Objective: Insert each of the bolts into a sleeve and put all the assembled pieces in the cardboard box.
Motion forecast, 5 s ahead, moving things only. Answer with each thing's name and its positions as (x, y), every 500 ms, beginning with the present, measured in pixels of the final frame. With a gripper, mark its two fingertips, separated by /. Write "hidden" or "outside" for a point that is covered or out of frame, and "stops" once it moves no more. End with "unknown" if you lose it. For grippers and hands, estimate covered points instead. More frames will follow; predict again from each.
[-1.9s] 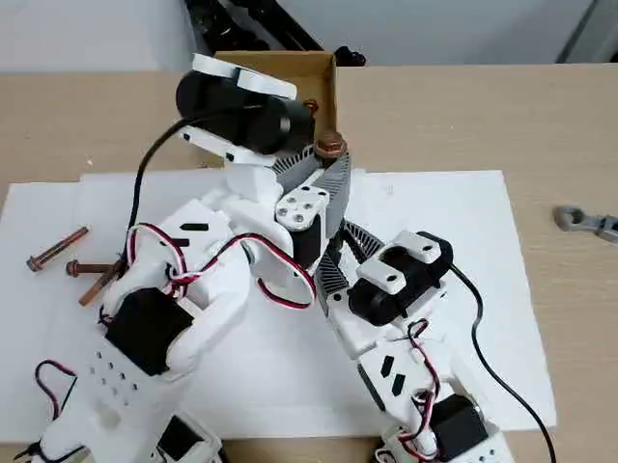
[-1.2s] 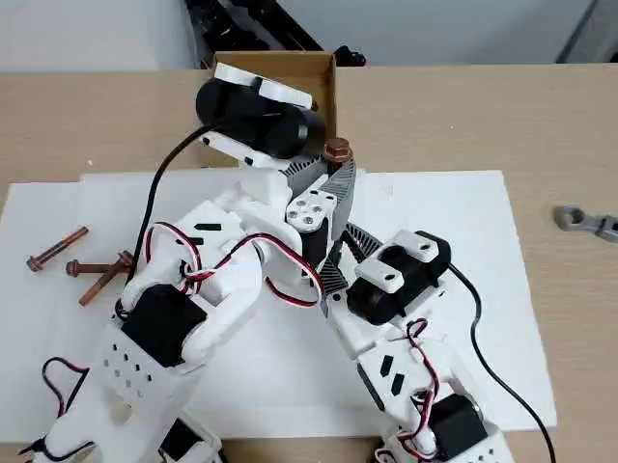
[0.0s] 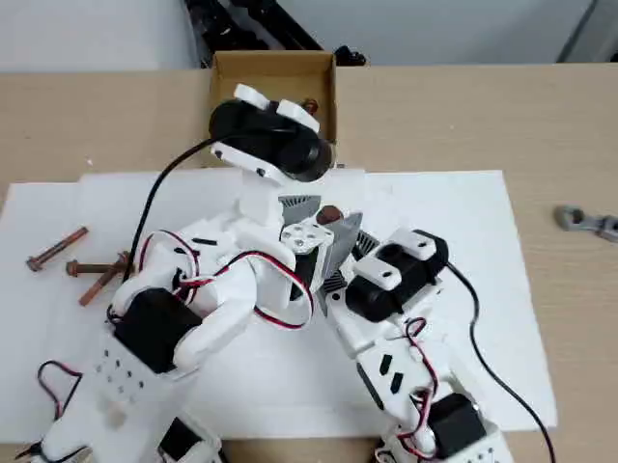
copper-colored bolt: (328, 230) (328, 218) (328, 164) hidden hidden hidden (322, 123) stops
black sleeve: hidden (328, 227) (328, 169) hidden hidden hidden hidden hidden (322, 130) stops
bolt with black sleeve: (308, 123) (308, 123) (308, 123) hidden hidden (293, 123) (299, 123) stops
left gripper: (319, 198)/(361, 213) (270, 192)/(309, 201) (176, 179)/(196, 179) (124, 204)/(146, 204) (118, 213)/(140, 212) (105, 220)/(127, 217) (42, 240)/(66, 234) (21, 258)/(48, 257) (6, 272)/(35, 277) (13, 275)/(37, 264) (23, 276)/(39, 252)
right gripper: (317, 239)/(342, 224) (315, 225)/(341, 209) (310, 155)/(335, 145) (292, 101)/(316, 95) (298, 111)/(321, 105) (301, 117)/(332, 110) (314, 125)/(342, 120) (329, 147)/(356, 142) (341, 164)/(367, 160) (342, 169)/(368, 164) (344, 172)/(369, 167)

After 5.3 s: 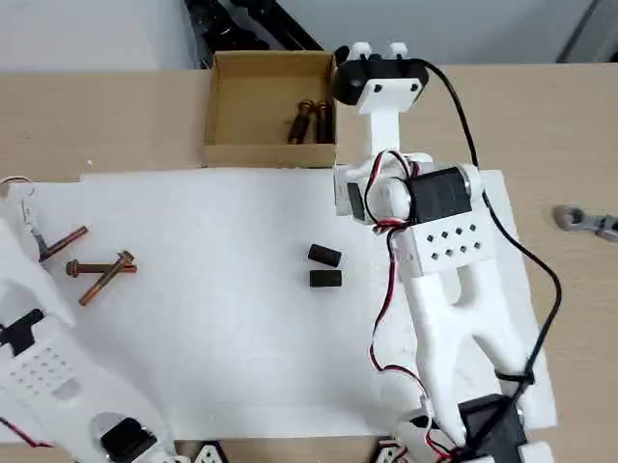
copper-colored bolt: (58, 248) (64, 253) (55, 250) (59, 223) (72, 179) (84, 135) (93, 186) (112, 231) (117, 238) (117, 239) (119, 243)
left gripper: (31, 274)/(44, 253) (51, 269)/(61, 250) (48, 262)/(53, 244) (53, 232)/(61, 219) (64, 189)/(79, 179) (76, 146)/(96, 140) (84, 193)/(110, 189) (100, 236)/(125, 235) (104, 242)/(129, 242) stops
right gripper: (344, 172)/(369, 167) (344, 172)/(369, 167) (344, 172)/(369, 167) (358, 195)/(383, 188) (383, 233)/(406, 223) (407, 272)/(430, 259) (429, 279)/(450, 261) (447, 272)/(458, 246) (449, 280)/(455, 252) (434, 289)/(438, 259) (428, 291)/(432, 260)

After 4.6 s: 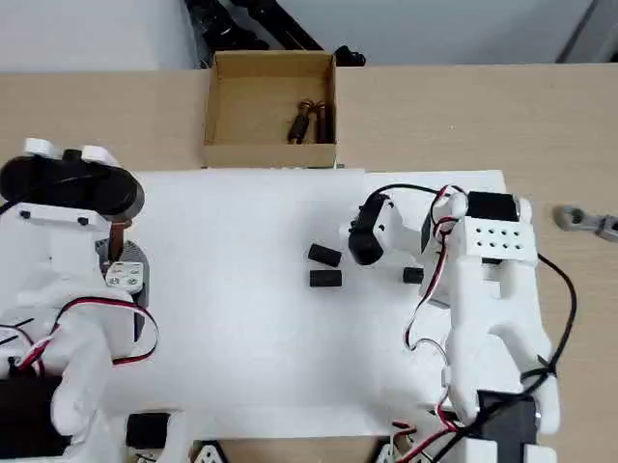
copper-colored bolt: (117, 239) (119, 244) (117, 247) (98, 250) (90, 251) (90, 251) (90, 251) (85, 236) (89, 218) (145, 191) (150, 193)
black sleeve: (420, 276) (420, 276) (420, 275) (419, 272) (416, 274) (418, 267) (421, 251) hidden hidden (408, 220) (343, 217)
left gripper: (104, 242)/(129, 242) (106, 245)/(131, 245) (105, 248)/(129, 248) (86, 252)/(110, 251) (79, 253)/(102, 252) (79, 253)/(102, 252) (79, 253)/(102, 252) (74, 236)/(98, 234) (77, 219)/(101, 216) (133, 185)/(158, 181) (138, 186)/(162, 181)
right gripper: (431, 290)/(435, 260) (427, 291)/(431, 260) (424, 290)/(428, 260) (421, 286)/(427, 260) (417, 284)/(424, 266) (418, 277)/(425, 260) (420, 261)/(429, 243) (430, 238)/(450, 225) (421, 274)/(447, 267) (392, 230)/(419, 221) (327, 221)/(354, 213)

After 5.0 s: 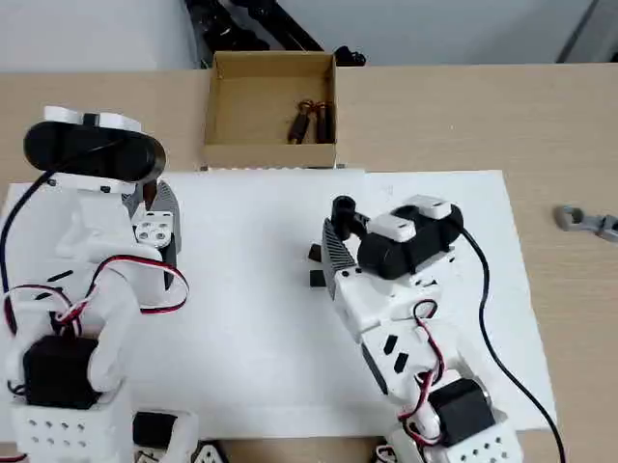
copper-colored bolt: (150, 193) (194, 150) (280, 166) (313, 179) (317, 184) (318, 188) (319, 192) (323, 209) (327, 227) (328, 207) (324, 133)
black sleeve: (343, 217) (323, 246) (314, 250) hidden hidden hidden hidden hidden hidden (327, 215) (324, 140)
left gripper: (138, 186)/(162, 181) (183, 144)/(210, 140) (270, 156)/(296, 158) (302, 168)/(329, 170) (306, 174)/(333, 176) (308, 179)/(334, 181) (304, 179)/(331, 181) (287, 175)/(316, 177) (269, 171)/(301, 173) (218, 179)/(249, 180) (117, 203)/(140, 202)
right gripper: (327, 221)/(354, 213) (308, 251)/(334, 240) (301, 256)/(326, 242) (299, 258)/(324, 242) (301, 257)/(326, 241) (305, 254)/(331, 236) (306, 253)/(332, 236) (308, 248)/(336, 233) (311, 243)/(340, 230) (312, 210)/(341, 200) (309, 136)/(336, 129)

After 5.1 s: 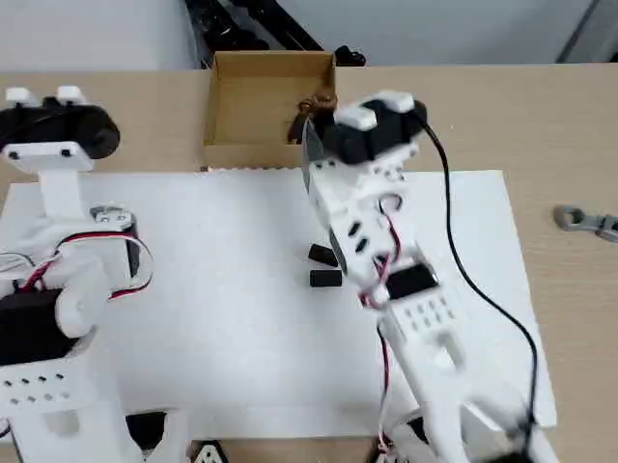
copper-colored bolt: (323, 118) (307, 99) hidden hidden (299, 106) stops
black sleeve: (323, 125) hidden hidden hidden (296, 119) stops
bolt with black sleeve: (300, 123) hidden hidden hidden (280, 120) stops
left gripper: (97, 208)/(118, 206) (89, 234)/(112, 231) (87, 239)/(111, 235) (76, 252)/(98, 244) (73, 264)/(94, 257) (84, 266)/(105, 273) (95, 264)/(114, 284) (92, 271)/(111, 290) (94, 267)/(112, 284) (100, 266)/(116, 282) (103, 270)/(117, 283)
right gripper: (308, 121)/(335, 115) (293, 96)/(316, 95) (289, 111)/(313, 105) (302, 123)/(329, 118) (320, 149)/(346, 145) (335, 180)/(360, 177) (336, 186)/(361, 183) (337, 193)/(362, 191) stops

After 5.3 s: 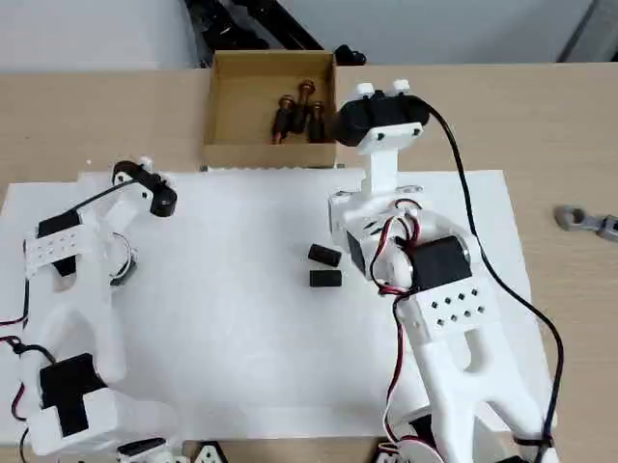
copper-colored bolt: hidden hidden (80, 244) (32, 221) (31, 274) (34, 294) (34, 294) (34, 294) (37, 293) (41, 291) (34, 255)
black sleeve: (324, 256) (324, 256) (324, 256) (324, 256) (324, 256) hidden hidden hidden hidden hidden (369, 246)
black sleeve: (325, 279) (325, 279) (325, 279) (325, 279) (325, 279) (325, 279) (325, 284) (325, 287) (322, 289) stops
left gripper: (104, 270)/(116, 280) (94, 251)/(108, 256) (71, 230)/(89, 229) (20, 221)/(44, 215) (16, 268)/(39, 259) (18, 287)/(43, 275) (18, 287)/(43, 275) (18, 287)/(43, 275) (21, 285)/(46, 274) (24, 284)/(49, 274) (17, 246)/(41, 235)
right gripper: (337, 194)/(362, 191) (335, 234)/(354, 218) (323, 254)/(336, 228) (311, 259)/(320, 231) (318, 263)/(325, 237) (320, 266)/(326, 241) (322, 272)/(328, 245) (323, 269)/(328, 251) (322, 250)/(331, 232) (322, 231)/(333, 214) (345, 252)/(369, 239)

